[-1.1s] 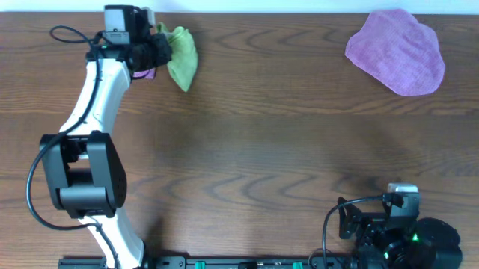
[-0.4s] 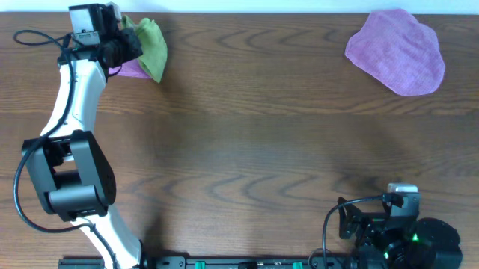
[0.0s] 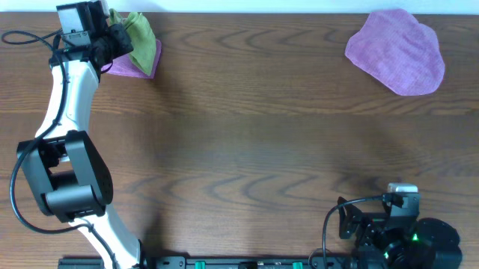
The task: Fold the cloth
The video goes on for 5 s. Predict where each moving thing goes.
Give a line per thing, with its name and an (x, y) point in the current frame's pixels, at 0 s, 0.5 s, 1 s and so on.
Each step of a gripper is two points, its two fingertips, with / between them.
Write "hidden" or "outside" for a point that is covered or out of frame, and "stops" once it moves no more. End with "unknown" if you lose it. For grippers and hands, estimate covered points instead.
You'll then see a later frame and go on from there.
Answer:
green cloth: (138, 41) (149, 47) (147, 48) (129, 55) (120, 63) stops
robot's left gripper: (126, 36)/(127, 36) (137, 44)/(137, 44) (131, 46)/(131, 46) (107, 57)/(108, 56) (89, 64)/(117, 50) (99, 59)/(126, 44) (107, 72)/(138, 59) (75, 108)/(118, 95) (94, 184)/(136, 172) (115, 199)/(153, 189) (100, 180)/(143, 173)

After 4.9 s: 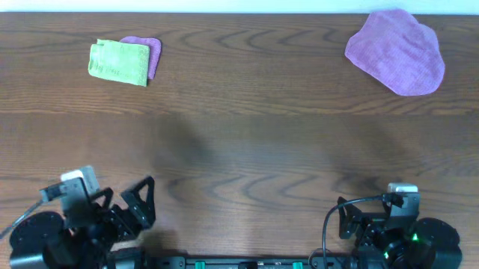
robot's left gripper: (113, 188)/(152, 179) (73, 149)/(125, 153) (100, 164)/(141, 167) (106, 174)/(145, 176) stops
robot's right gripper: (340, 199)/(381, 200) (340, 199)/(381, 200) (340, 199)/(381, 200) (340, 199)/(381, 200) (340, 199)/(381, 200) (340, 199)/(381, 200) (343, 191)/(385, 192) (349, 177)/(389, 184) (349, 187)/(388, 196) stops

